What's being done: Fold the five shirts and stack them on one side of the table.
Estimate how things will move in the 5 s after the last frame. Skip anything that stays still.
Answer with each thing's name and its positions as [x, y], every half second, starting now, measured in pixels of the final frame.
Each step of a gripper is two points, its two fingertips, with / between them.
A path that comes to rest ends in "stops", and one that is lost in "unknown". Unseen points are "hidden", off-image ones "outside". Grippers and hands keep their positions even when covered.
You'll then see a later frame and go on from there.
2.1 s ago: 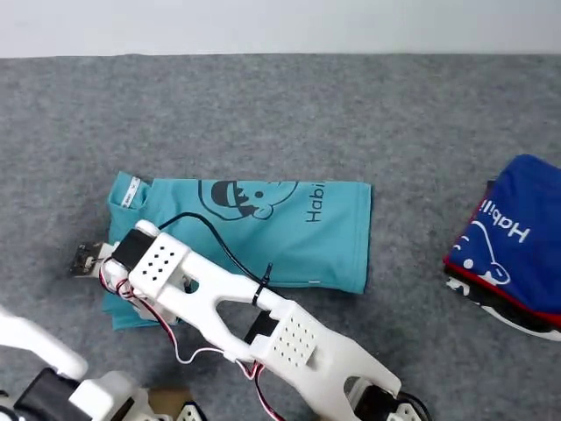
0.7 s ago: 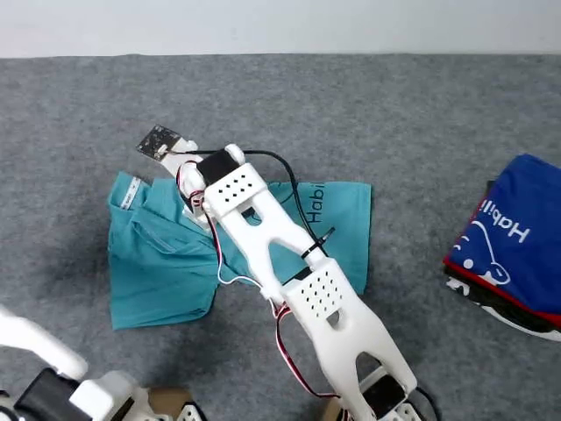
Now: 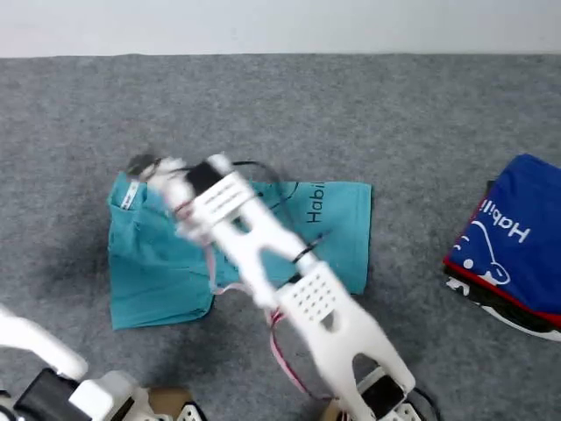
right gripper: [202, 235]/[207, 228] [205, 216]/[210, 209] [185, 239]/[189, 232] [179, 240]/[184, 233] [174, 242]/[178, 235] [167, 276]/[169, 263] [160, 310]/[160, 290] [157, 329]/[156, 314] [167, 290]/[167, 283] [194, 243]/[197, 236] [217, 220]/[226, 208]

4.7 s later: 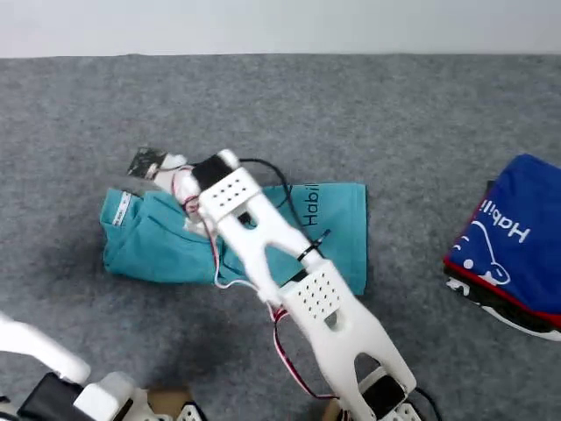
teal printed shirt: [236, 236] [236, 236] [236, 236] [236, 236] [237, 236] [246, 235] [286, 233] [262, 232] [224, 231] [220, 230] [219, 230]
right gripper: [209, 228]/[213, 221] [223, 214]/[235, 200] [302, 208]/[331, 201] [341, 226]/[375, 223] [347, 231]/[372, 230] [361, 228]/[372, 224] [402, 223]/[411, 219] [296, 219]/[302, 213] [207, 237]/[212, 231] [183, 226]/[192, 215] [201, 218]/[216, 202]

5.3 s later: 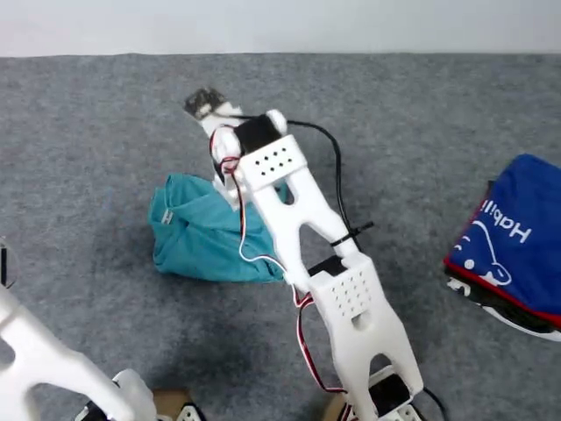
right gripper: [242, 209]/[258, 195] [241, 228]/[251, 219] [210, 234]/[217, 227] [181, 274]/[186, 267] [185, 248]/[191, 240] [174, 261]/[179, 254] [191, 238]/[196, 231] [208, 224]/[214, 218] [183, 252]/[188, 245] [162, 262]/[167, 255] [194, 252]/[200, 246]

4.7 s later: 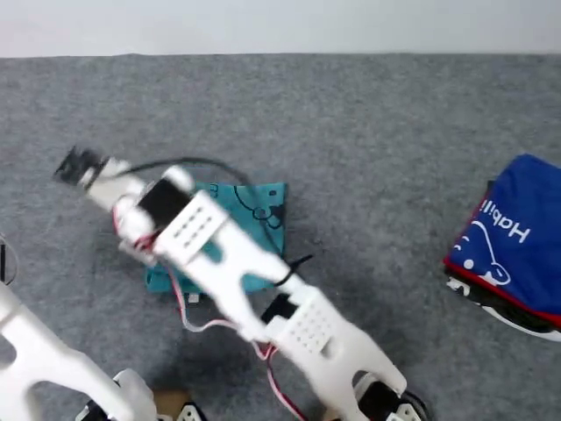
teal printed shirt: [216, 237] [216, 238] [216, 238] [216, 238] [216, 238] [216, 238] [216, 238] [216, 238] [217, 237] [228, 234] [265, 219]
left gripper: outside [7, 270]/[18, 270] [31, 259]/[42, 260] [82, 259]/[92, 262] [143, 278]/[152, 283] [140, 284]/[149, 289] [84, 275]/[93, 279] [17, 285]/[27, 286] [4, 295]/[12, 296] [4, 294]/[13, 295] [10, 290]/[20, 291]
right gripper: [160, 260]/[165, 253] [217, 247]/[224, 241] [237, 250]/[244, 243] [285, 230]/[293, 225] [342, 201]/[350, 198] [345, 205]/[354, 203] [315, 220]/[326, 218] [257, 239]/[280, 236] [237, 238]/[276, 234] [252, 238]/[282, 231] [296, 212]/[310, 204]

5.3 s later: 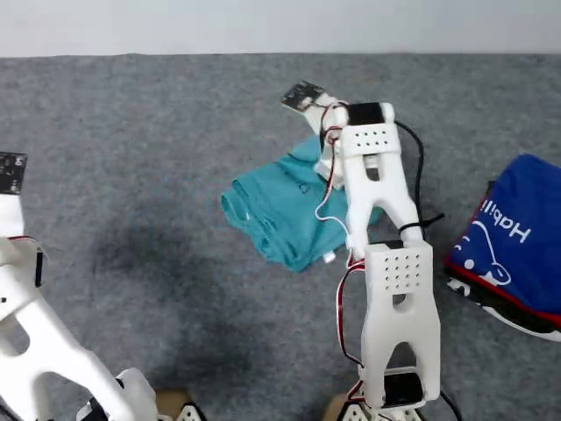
teal printed shirt: [302, 202] [296, 199] [296, 200] [296, 200] [296, 200] [293, 201] stops
left gripper: [18, 286]/[29, 287] [24, 282]/[34, 283] [27, 280]/[38, 281] [29, 280]/[39, 281] [31, 282]/[41, 283] [31, 282]/[42, 283] [38, 282]/[48, 283] stops
right gripper: [336, 186]/[344, 178] [305, 184]/[314, 176] [258, 210]/[266, 202] [250, 227]/[257, 220] [281, 223]/[288, 217] [254, 231]/[261, 224] [246, 199]/[253, 192] [242, 200]/[249, 193] [259, 198]/[269, 192] [273, 205]/[298, 213] [278, 201]/[324, 233]

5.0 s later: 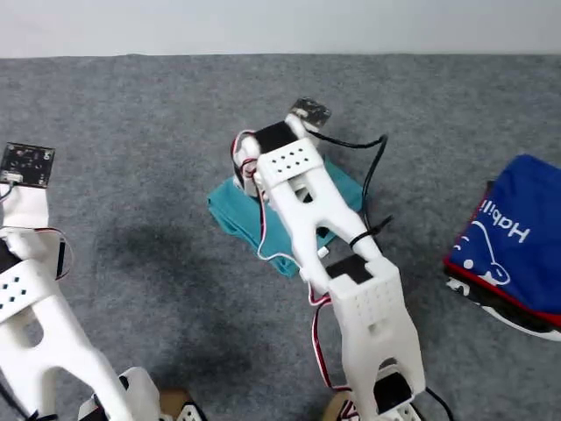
teal printed shirt: [290, 203] [291, 202] [299, 195] [314, 186] [379, 177] [444, 174] [501, 203] [525, 221] [533, 234] [535, 238] [533, 240]
right gripper: [275, 202]/[323, 233] [303, 193]/[336, 222] [312, 187]/[330, 201] [321, 168]/[331, 175] [382, 158]/[393, 162] [455, 156]/[465, 160] [518, 180]/[528, 185] [545, 202]/[554, 209] outside [545, 210]/[559, 225] [514, 236]/[527, 245]

